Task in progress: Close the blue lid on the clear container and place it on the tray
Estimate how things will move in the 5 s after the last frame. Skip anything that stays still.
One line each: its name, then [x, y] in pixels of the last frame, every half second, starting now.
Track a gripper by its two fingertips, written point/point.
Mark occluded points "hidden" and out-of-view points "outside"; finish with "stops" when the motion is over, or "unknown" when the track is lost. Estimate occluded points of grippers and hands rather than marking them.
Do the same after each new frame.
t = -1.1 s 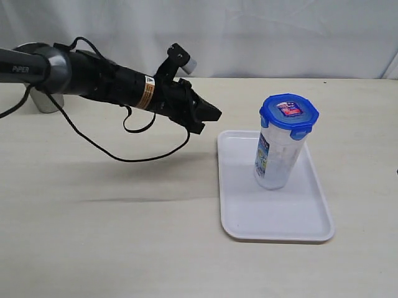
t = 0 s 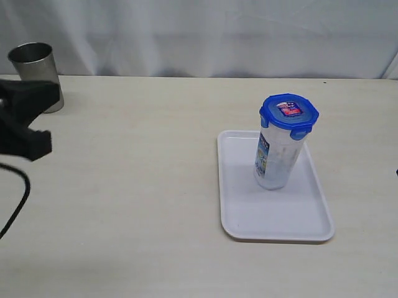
robot's left gripper: [55, 90]/[55, 90] [16, 122]/[16, 122] [22, 127]/[22, 127] [23, 127]/[23, 127] [22, 125]/[22, 125] outside outside outside outside outside outside

